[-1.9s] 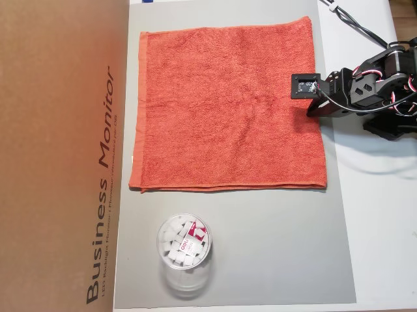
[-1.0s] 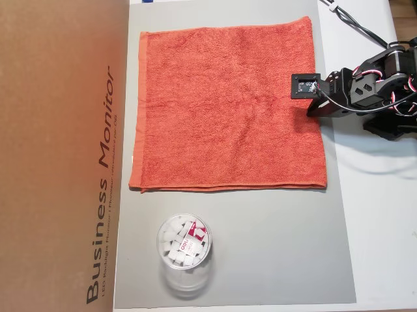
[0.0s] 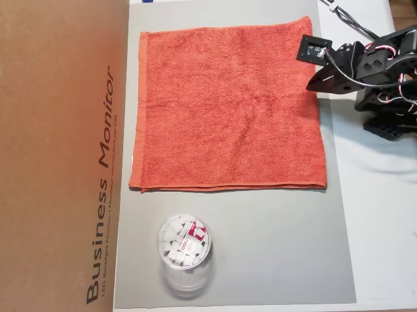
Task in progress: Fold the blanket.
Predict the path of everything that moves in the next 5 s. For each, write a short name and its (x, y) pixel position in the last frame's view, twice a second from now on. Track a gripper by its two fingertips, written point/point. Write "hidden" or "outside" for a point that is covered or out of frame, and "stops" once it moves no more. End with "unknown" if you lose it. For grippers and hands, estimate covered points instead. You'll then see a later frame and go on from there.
gripper: (307, 87)/(307, 87) (315, 51)/(315, 51) (323, 22)/(327, 19) (328, 8)/outside (313, 5)/outside (310, 16)/(327, 7) (299, 18)/(315, 9) (300, 30)/(315, 21) (296, 30)/(310, 21) (299, 35)/(299, 34) (296, 29)/(296, 28)

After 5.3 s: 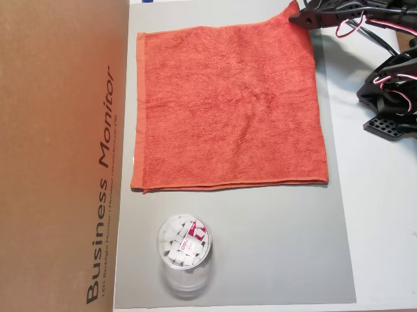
orange towel: (229, 105) (228, 103) (224, 106) (220, 109) (216, 113) (211, 121) (206, 128) (204, 131) (204, 132) stops
gripper: (290, 17)/(290, 17) (274, 7)/(274, 7) outside (237, 12)/(237, 12) (211, 30)/(211, 30) (187, 76)/(187, 76) (165, 119)/(165, 119) (157, 139)/(156, 139) (147, 160)/(147, 160) (146, 174)/(146, 174) (148, 177)/(147, 176)

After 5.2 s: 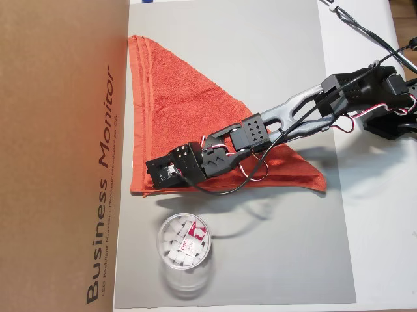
gripper: (149, 185)/(145, 175) (153, 196)/(149, 186) (167, 179)/(163, 169) (188, 148)/(186, 140) (226, 136)/(226, 123) (275, 128)/(281, 118) (309, 136)/(317, 127) (312, 125)/(309, 110) (310, 130)/(297, 119) (325, 143)/(310, 143) (324, 163)/(310, 167)

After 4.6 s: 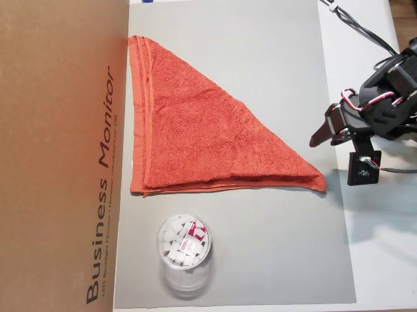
orange towel: (202, 135) (202, 135) (202, 135) (202, 135) (205, 136) (208, 137) (213, 139) (223, 145) (233, 152) (237, 153) (231, 145)
gripper: (329, 146)/(313, 147) (323, 166)/(308, 169) (315, 173)/(302, 177) (315, 173)/(302, 177) (311, 177)/(305, 179) (311, 177)/(310, 177) (323, 189)/(322, 189) (338, 212)/(337, 212) (350, 220)/(349, 219) (336, 202)/(335, 202) (308, 165)/(307, 164)

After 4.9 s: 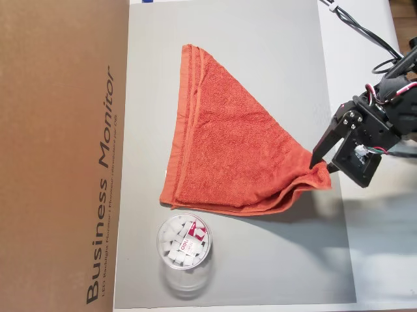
orange towel: (231, 148) (228, 135) (224, 122) (219, 111) (213, 101) (209, 96) (204, 93) (201, 93) (201, 94) (198, 96) (198, 96)
gripper: (314, 174)/(313, 174) (286, 124)/(285, 123) (262, 77)/(262, 75) (242, 40)/(242, 39) (210, 20)/(210, 19) (193, 9)/(193, 8) (179, 13)/(179, 12) (174, 19)/(175, 19) (174, 26)/(175, 26) (170, 28)/(171, 28) (169, 28)/(180, 26)

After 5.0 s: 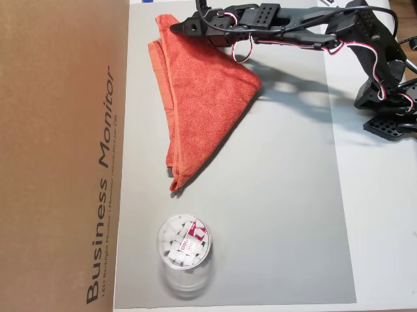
gripper: (169, 28)/(180, 26) (172, 4)/outside (172, 5)/(172, 5) (167, 25)/(167, 25) (171, 32)/(171, 32) (153, 25)/(153, 25) (174, 96)/(174, 96) (173, 103)/(173, 103) (178, 84)/(178, 84) (205, 77)/(205, 77) (209, 83)/(209, 83)

